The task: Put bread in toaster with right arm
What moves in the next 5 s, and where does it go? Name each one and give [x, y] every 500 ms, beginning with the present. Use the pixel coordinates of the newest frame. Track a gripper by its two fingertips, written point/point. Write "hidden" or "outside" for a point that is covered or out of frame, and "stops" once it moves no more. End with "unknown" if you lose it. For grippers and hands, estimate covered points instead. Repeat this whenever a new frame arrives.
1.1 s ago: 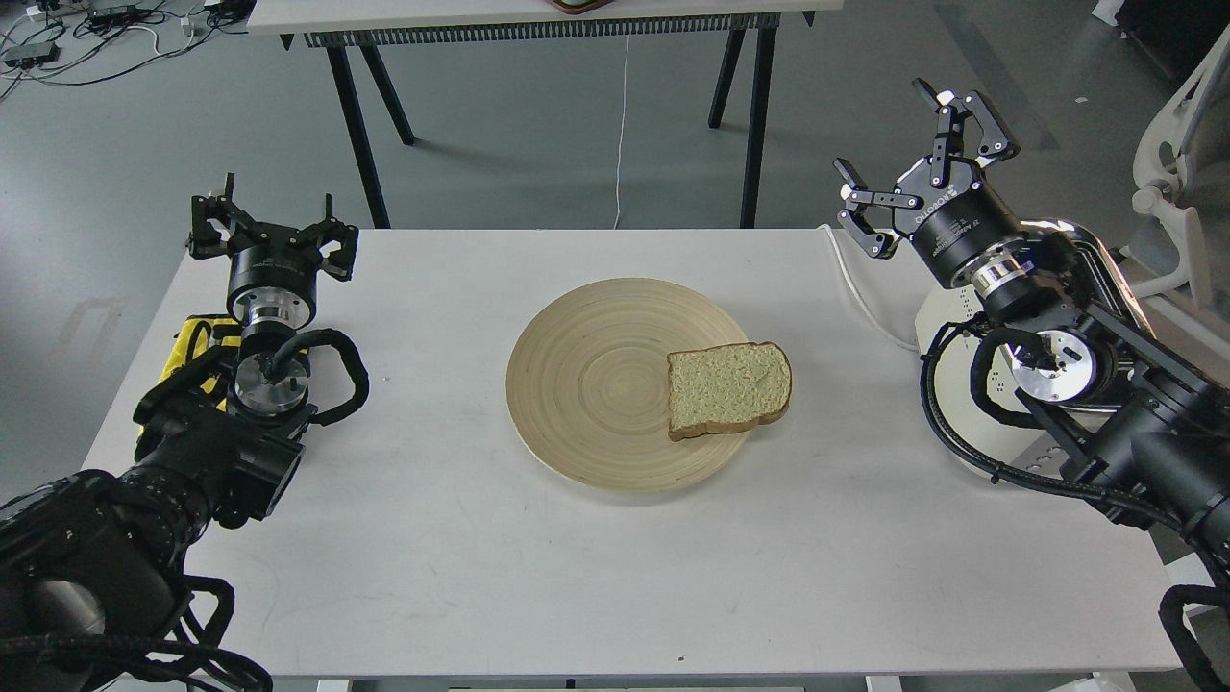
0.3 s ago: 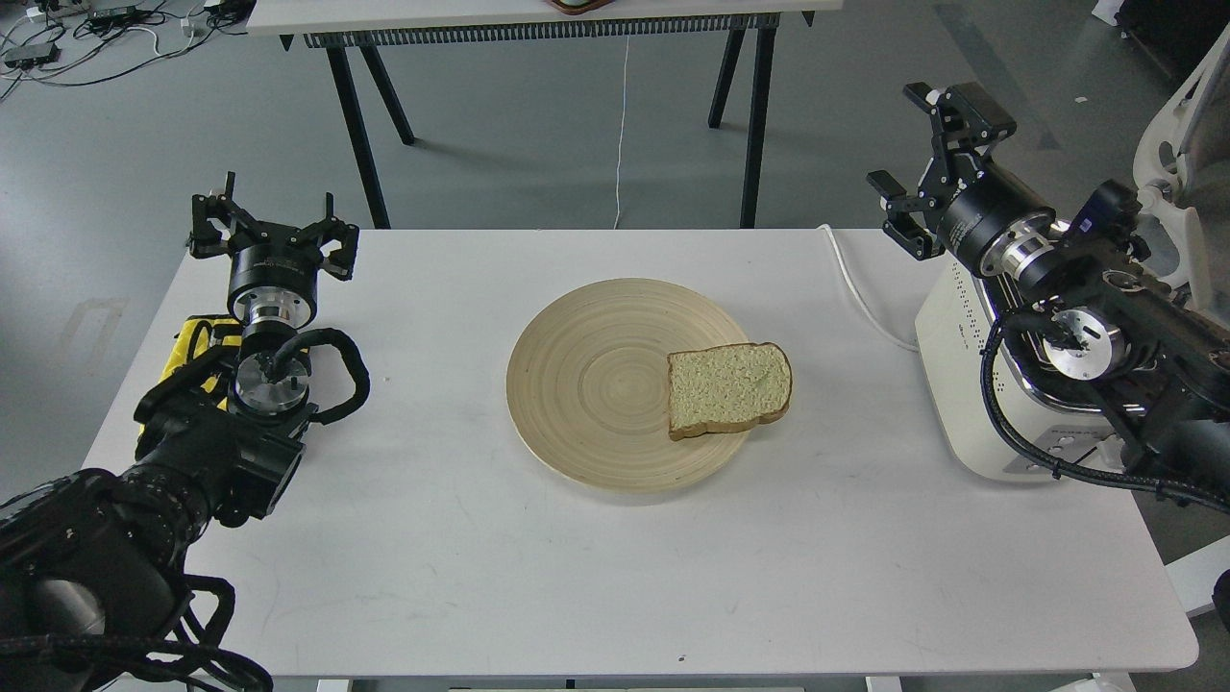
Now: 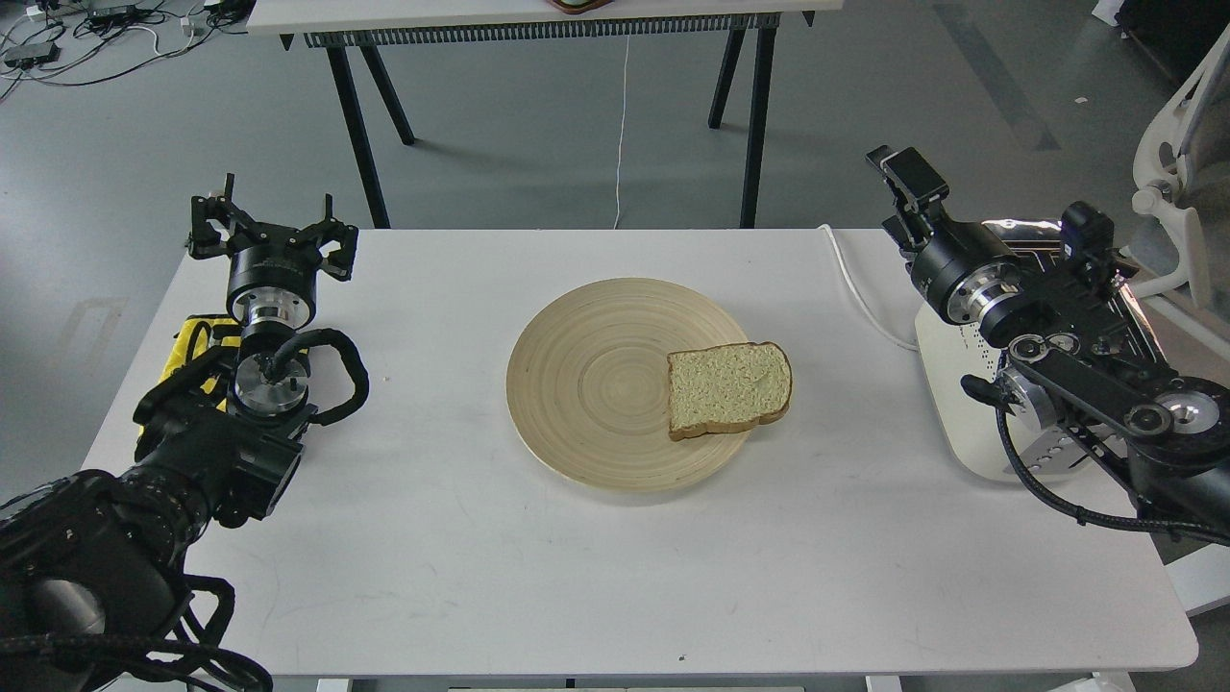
slice of bread: [728, 388] [728, 388] [728, 388] [728, 388] [728, 388] [725, 386] [719, 381] [743, 278] [978, 134] [1075, 158] [1122, 213]
robot's right gripper: [882, 153]/[892, 216] [832, 264]/[861, 312] [787, 331]/[817, 369] [776, 367]/[797, 388] [777, 369]/[793, 386] [780, 371]/[788, 380] [773, 360]/[779, 366] [794, 260]/[799, 266] [1026, 108]/[1033, 115] [1221, 92]/outside [1217, 181]/[1228, 184]

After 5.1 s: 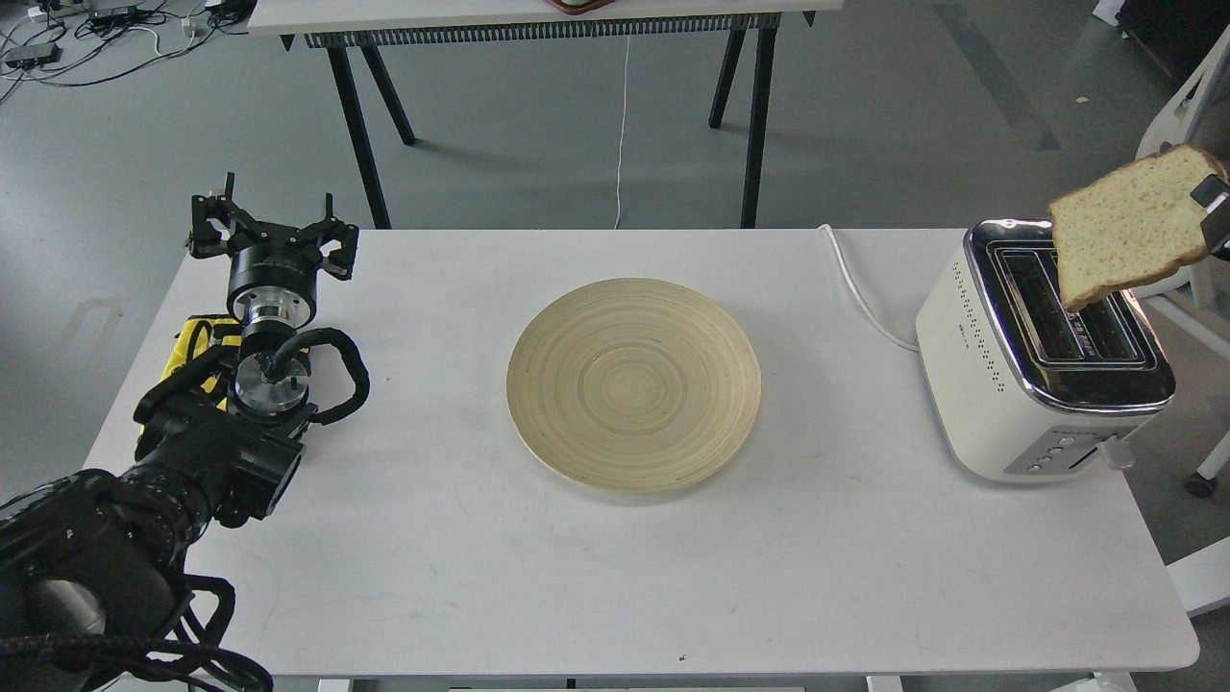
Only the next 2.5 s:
slice of bread: [1134, 227] [1114, 252] [1089, 276] [1059, 293] [1048, 290] hidden
robot's right gripper: [1213, 190]/[1227, 194] [1192, 218]/[1205, 221] [1157, 249]/[1170, 252] [1059, 273]/[1129, 292] [1124, 152]/[1174, 197] [964, 66]/[935, 149]

